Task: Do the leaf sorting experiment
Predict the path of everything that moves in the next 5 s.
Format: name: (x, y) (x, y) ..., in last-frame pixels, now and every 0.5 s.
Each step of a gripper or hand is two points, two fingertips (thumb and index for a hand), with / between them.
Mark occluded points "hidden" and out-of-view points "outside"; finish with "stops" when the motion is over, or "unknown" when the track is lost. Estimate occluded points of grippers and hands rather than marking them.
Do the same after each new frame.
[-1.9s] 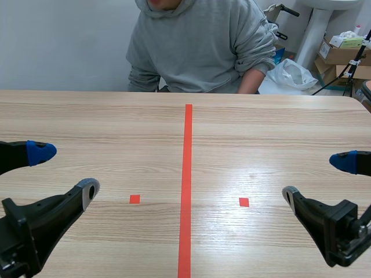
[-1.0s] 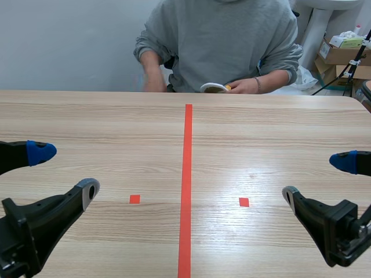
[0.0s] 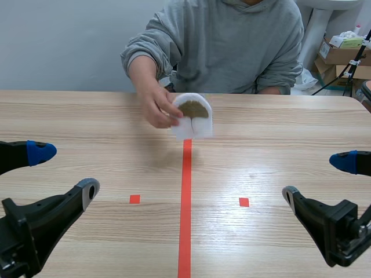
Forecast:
white arched plaque with ginkgo leaf: (192, 116) (190, 149) (189, 162) (189, 162) (189, 162) (189, 162) (189, 162) (189, 162) (189, 162) (188, 162) (185, 163)
hand on the left: (179, 107)/(182, 115) (160, 127)/(156, 133) outside outside outside outside outside outside outside outside outside
robot's right gripper: (287, 185)/(331, 158) (287, 185)/(331, 158) (287, 185)/(331, 158) (287, 185)/(331, 158) (287, 185)/(331, 158) (287, 185)/(331, 158) (286, 162)/(330, 135) (257, 157)/(284, 131) (202, 155)/(224, 131) (169, 171)/(187, 153) (177, 164)/(182, 159)

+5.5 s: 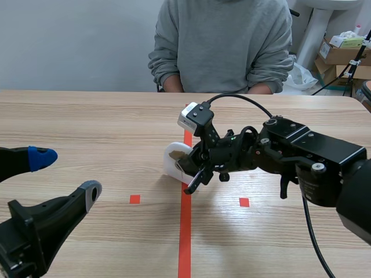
white arched plaque with ginkgo leaf: (183, 164) (234, 145) (286, 126) (330, 121) (339, 130) (339, 142) stops
robot's right gripper: (177, 160)/(179, 158) (183, 150)/(185, 149) (284, 117)/(286, 117) (329, 109)/(331, 109) (347, 137)/(350, 137) (334, 134)/(350, 135) (318, 144)/(359, 146) (333, 133)/outside (276, 143)/(318, 114) (247, 185)/(287, 148) (245, 184)/(284, 147)

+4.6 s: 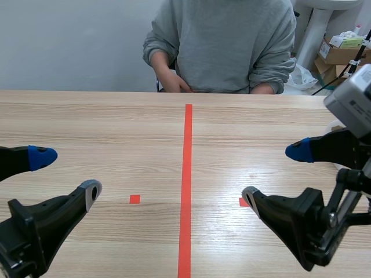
hand on the left: (192, 92)/(183, 98) (188, 92)/(174, 97) (184, 92)/(166, 95) (180, 92)/(157, 93) outside outside outside outside outside outside outside
robot's left gripper: (63, 160)/(100, 186) (63, 160)/(100, 186) (63, 161)/(100, 186) (63, 161)/(100, 186) (63, 161)/(100, 186) (63, 161)/(100, 186) (63, 161)/(100, 186) (96, 144)/(124, 168) (152, 143)/(174, 165) (179, 144)/(202, 163) (179, 147)/(201, 169)

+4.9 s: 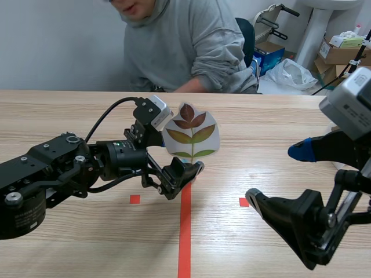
red-green leaf cutout on block stand: (191, 140) (191, 140) (177, 131) (111, 85) (81, 83) (60, 92) (39, 101) (31, 103) (28, 103) stops
white rounded plaque with small green sprig: hidden hidden hidden hidden hidden hidden hidden hidden hidden (183, 129) (188, 150)
hand on the left: outside outside outside outside outside outside outside outside outside (193, 127)/(177, 139) (200, 149)/(178, 149)
robot's left gripper: (179, 146)/(202, 167) (184, 152)/(195, 164) (190, 158)/(190, 158) (134, 105)/(134, 105) (58, 93)/(58, 93) (40, 108)/(40, 108) (41, 116)/(41, 116) (10, 109)/(53, 118) outside/(22, 94) (37, 87)/(89, 120) (69, 153)/(118, 197)

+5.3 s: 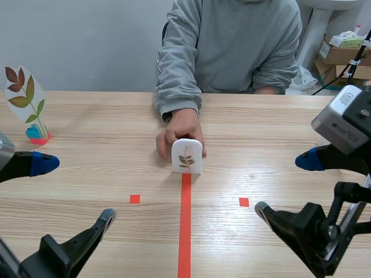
hand on the left: (205, 155)/(175, 144) (166, 93)/(158, 98) outside outside outside outside outside (147, 90)/(141, 95) outside outside outside
robot's left gripper: (65, 169)/(114, 213) (63, 171)/(113, 211) (63, 171)/(114, 210) (62, 169)/(114, 209) (62, 172)/(113, 212) (85, 159)/(124, 203) (118, 144)/(142, 178) (168, 139)/(190, 169) (182, 136)/(201, 166) (184, 149)/(197, 176) (189, 161)/(192, 166)

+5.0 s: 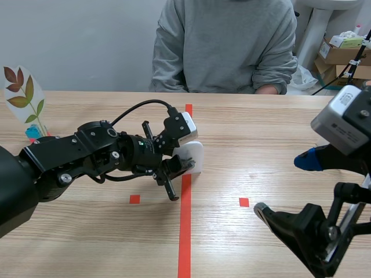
white rounded plaque with small green sprig: (188, 158) (189, 158) (143, 145) (86, 127) (26, 135) (17, 139) (21, 147) (22, 150) stops
robot's left gripper: (189, 161)/(192, 166) (190, 163)/(191, 164) (188, 141)/(189, 141) (93, 131)/(94, 132) (30, 143)/(31, 143) (24, 143)/(25, 143) (25, 147)/(28, 147) (7, 147)/(46, 147) outside/(19, 123) (15, 129)/(57, 155) (75, 179)/(103, 209)

